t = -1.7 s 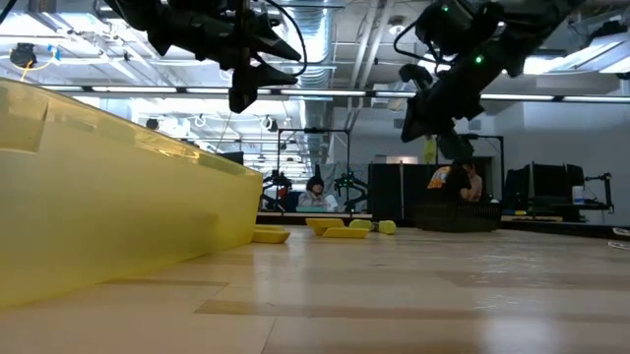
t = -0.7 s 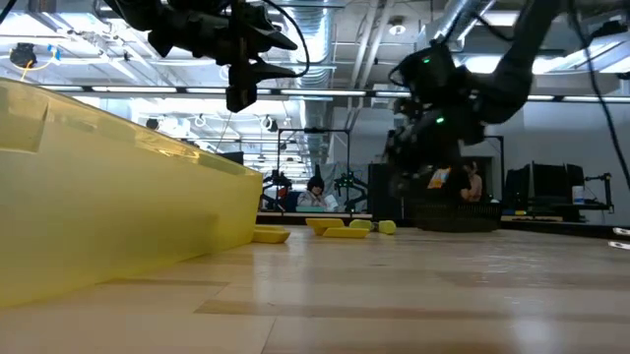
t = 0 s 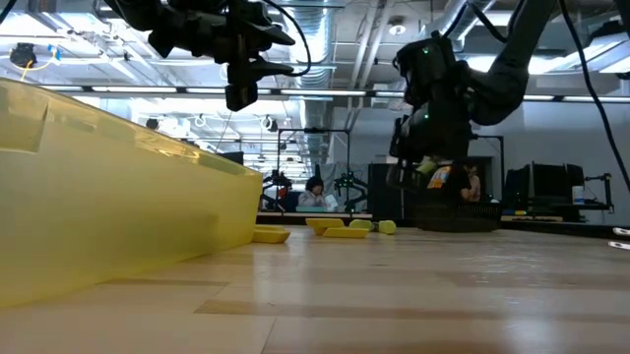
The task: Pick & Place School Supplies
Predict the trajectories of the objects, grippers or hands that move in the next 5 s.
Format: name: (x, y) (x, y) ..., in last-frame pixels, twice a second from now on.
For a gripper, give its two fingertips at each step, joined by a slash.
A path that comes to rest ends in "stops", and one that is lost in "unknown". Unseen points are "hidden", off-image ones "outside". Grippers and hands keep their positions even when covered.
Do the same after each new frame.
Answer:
yellow-green scissors: (425, 172) (429, 181) (433, 190) (434, 196) (434, 197) (439, 201) (442, 209) (443, 214) stops
robot's left gripper: (292, 69)/(293, 45) (290, 64)/(290, 39) (288, 62)/(288, 36) (288, 62)/(288, 36) (290, 60)/(289, 35) (292, 57)/(289, 32) (292, 58)/(290, 33) (293, 79)/(294, 57) (273, 132)/(279, 117) (264, 143)/(270, 132) (253, 152)/(258, 142)
robot's right gripper: (396, 152)/(396, 152) (401, 152)/(401, 152) (408, 147)/(407, 152) (405, 134)/(402, 145) (385, 63)/(386, 75) (410, 87)/(420, 95) (435, 119)/(447, 125) (430, 129)/(443, 136) (384, 181)/(398, 188) (391, 189)/(409, 195) (379, 220)/(402, 227)

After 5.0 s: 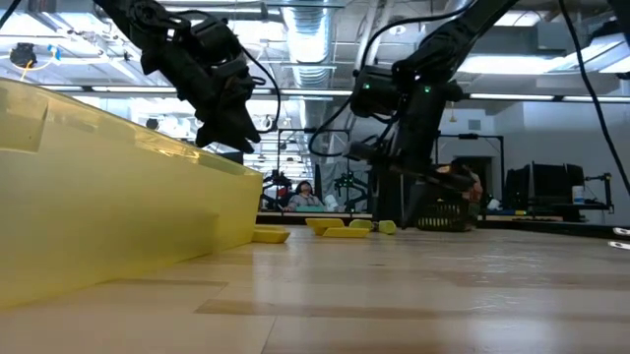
yellow-green scissors: (373, 227) (372, 227) (374, 227) (371, 224) (345, 184) (407, 136) (426, 159) (443, 168) (449, 171) (446, 183) (443, 193)
robot's right gripper: (379, 220)/(402, 227) (376, 219)/(398, 225) (382, 233)/(402, 238) (395, 239)/(398, 240) (355, 192)/(358, 193) (415, 142)/(418, 142) (443, 157)/(446, 156) (451, 169)/(453, 168) (473, 178)/(476, 178) (455, 194)/(458, 194) (458, 196)/(461, 197)

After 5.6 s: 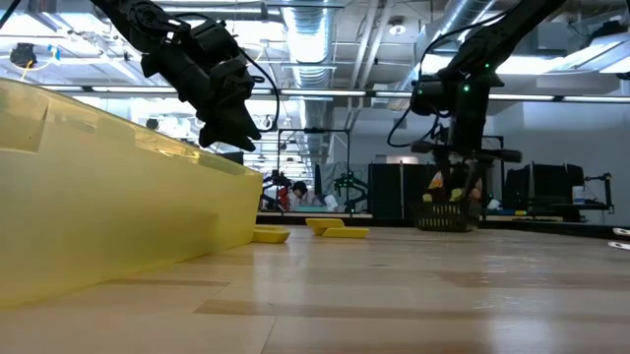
robot's left gripper: (255, 149)/(259, 139) (257, 147)/(261, 137) (265, 132)/(262, 120) (273, 166)/(276, 156) (318, 160)/(329, 155) (322, 181)/(333, 178) (317, 191)/(333, 186) (315, 194)/(333, 189) (318, 191)/(336, 187) (318, 196)/(344, 190) (309, 228)/(335, 226)
robot's right gripper: (447, 195)/(463, 197) (412, 153)/(430, 159) (378, 61)/(391, 75) (373, 24)/(386, 39) outside/(387, 4) outside/(400, 3) outside/(399, 4) outside/(402, 3) outside stops

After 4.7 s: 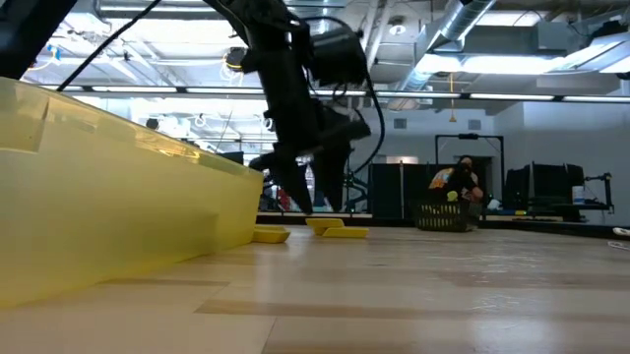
yellow eraser: (325, 223) (325, 223) (327, 223) (331, 224) (337, 223) (341, 221) (339, 222) (339, 222) (339, 222) (340, 221) (345, 224)
yellow eraser: (345, 233) (345, 233) (345, 233) (345, 233) (348, 233) (353, 233) (353, 233) (353, 233) (353, 233) (353, 233) (362, 232)
robot's left gripper: (311, 215)/(336, 211) (311, 228)/(335, 226) (316, 227)/(336, 225) (324, 226)/(330, 225) (327, 224)/(331, 223) (339, 184)/(339, 184) (330, 186)/(347, 181) (321, 203)/(341, 199) (326, 212)/(346, 208) (328, 238)/(350, 234) (354, 222)/(354, 222)

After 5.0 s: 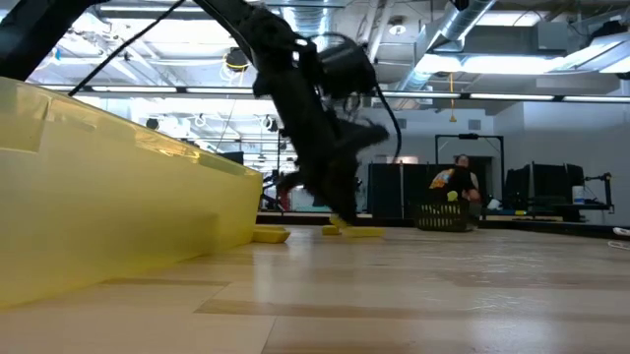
yellow eraser: (345, 224) (345, 225) (345, 225) (345, 225) (346, 225) (350, 224) (347, 148) hidden hidden hidden hidden
yellow eraser: (336, 230) (336, 230) (336, 230) (336, 230) (332, 230) (324, 229) stops
robot's left gripper: (354, 222)/(354, 222) (365, 160)/(365, 160) (347, 192)/(363, 186) (339, 209)/(357, 203) (331, 223)/(349, 220) (353, 247)/(356, 246) (368, 147)/(370, 145) (283, 126)/(284, 126) (205, 160)/(206, 159) (202, 194)/(204, 194) (206, 198)/(210, 198)

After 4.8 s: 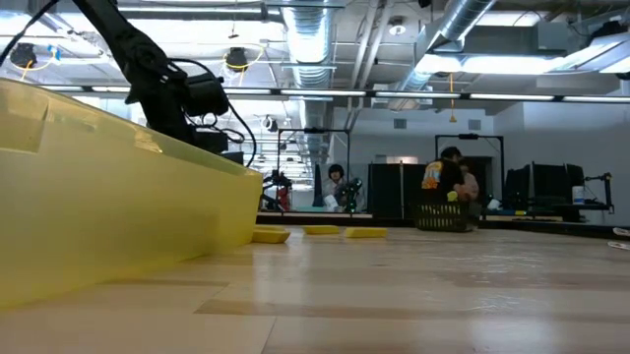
yellow eraser: (322, 229) (322, 229) (322, 229) (322, 229) (322, 229) (322, 229) (323, 227) (322, 226) (324, 181) (328, 138) hidden
robot's left gripper: (203, 209)/(206, 210) (216, 141)/(222, 137) (251, 75)/(251, 63) (302, 154)/(308, 144) (309, 202)/(320, 198) (312, 213)/(323, 209) (314, 232)/(326, 229) (312, 246)/(317, 246) (334, 211)/(336, 210) (297, 128)/(299, 128) (195, 181)/(196, 181)

